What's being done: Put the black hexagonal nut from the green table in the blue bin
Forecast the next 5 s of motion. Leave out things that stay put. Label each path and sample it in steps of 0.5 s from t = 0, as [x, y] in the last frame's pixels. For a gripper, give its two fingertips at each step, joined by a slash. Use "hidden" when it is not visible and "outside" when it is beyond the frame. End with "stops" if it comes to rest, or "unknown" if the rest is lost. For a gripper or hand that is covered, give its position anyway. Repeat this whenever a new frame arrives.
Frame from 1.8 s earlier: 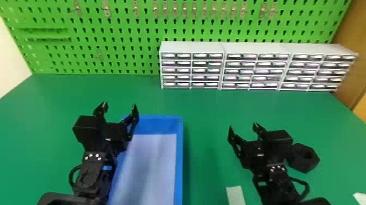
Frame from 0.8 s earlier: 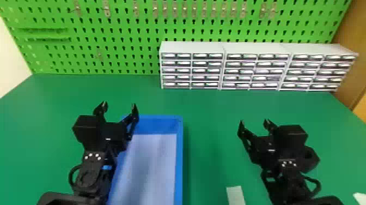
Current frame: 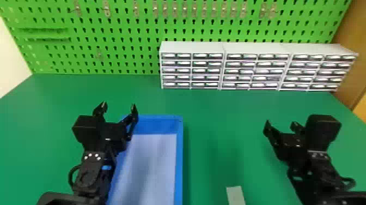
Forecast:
robot's right gripper: [268, 120]/[290, 122] [284, 126]/[307, 129] [288, 137]/[311, 140] [291, 146]/[314, 149] [294, 152]/[318, 155] [297, 154]/[320, 158] [298, 155]/[322, 159] [300, 156]/[324, 160] [303, 154]/[327, 158] [306, 147]/[330, 151] [306, 144]/[329, 147]

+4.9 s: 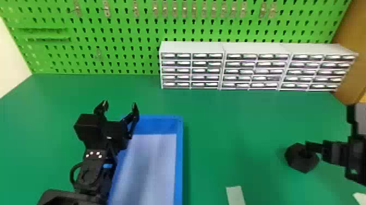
robot's right gripper: [307, 144]/[331, 147] [303, 145]/[331, 147] [303, 146]/[331, 149] [303, 147]/[329, 149] [303, 150]/[329, 152] [303, 154]/[328, 156] [301, 158]/[321, 160] [304, 162]/[313, 163] [303, 163]/[312, 164] [301, 159]/[310, 161] [304, 154]/[310, 155]

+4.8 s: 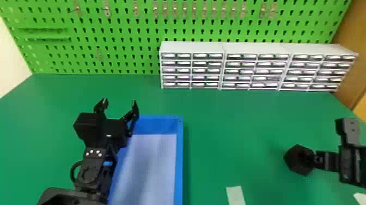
black hexagonal nut: [300, 160] [301, 150] [302, 137] [296, 120] [291, 103] [281, 91] [253, 98] [225, 104] [200, 113] [177, 125] [159, 137]
robot's left gripper: [110, 99]/[135, 101] [110, 99]/[135, 101] [110, 99]/[135, 101] [111, 99]/[136, 102] [112, 99]/[136, 102] [112, 99]/[137, 102] [108, 97]/[133, 99] [100, 95]/[126, 97] [98, 95]/[124, 97] stops
robot's right gripper: [302, 157]/[311, 159] [306, 149]/[312, 150] [306, 136]/[311, 137] [305, 116]/[311, 117] [307, 94]/[313, 95] [285, 85]/[290, 86] [254, 92]/[259, 92] [228, 100]/[233, 99] [203, 109]/[207, 108] [179, 120]/[183, 119] [161, 132]/[165, 130]

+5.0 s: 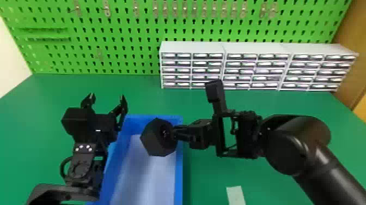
black hexagonal nut: [159, 137] [148, 151] [148, 171] [154, 147] [155, 140] stops
robot's left gripper: [96, 94]/[122, 95] [96, 93]/[122, 95] [95, 93]/[121, 94] [95, 93]/[121, 94] [95, 93]/[121, 94] [96, 93]/[122, 94] [96, 93]/[122, 95] [96, 94]/[122, 95] [95, 95]/[121, 97] [95, 98]/[121, 99] [92, 105]/[118, 105]
robot's right gripper: [161, 132]/[165, 130] [149, 147]/[153, 144] [146, 152]/[154, 147] [147, 154]/[166, 143] [157, 143]/[176, 133] [185, 108]/[204, 103] [211, 78]/[234, 74] [244, 58]/[273, 57] [277, 74]/[312, 76] [277, 100]/[312, 103] [276, 115]/[312, 118]

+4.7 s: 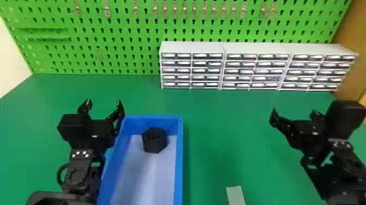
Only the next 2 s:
robot's left gripper: [93, 100]/[119, 100] [92, 106]/[118, 106] [87, 108]/[113, 107] [86, 111]/[111, 109] [89, 110]/[113, 109]
robot's right gripper: [275, 108]/[310, 110] [277, 116]/[313, 119] [276, 118]/[312, 120] [274, 114]/[310, 116] [273, 112]/[309, 113]

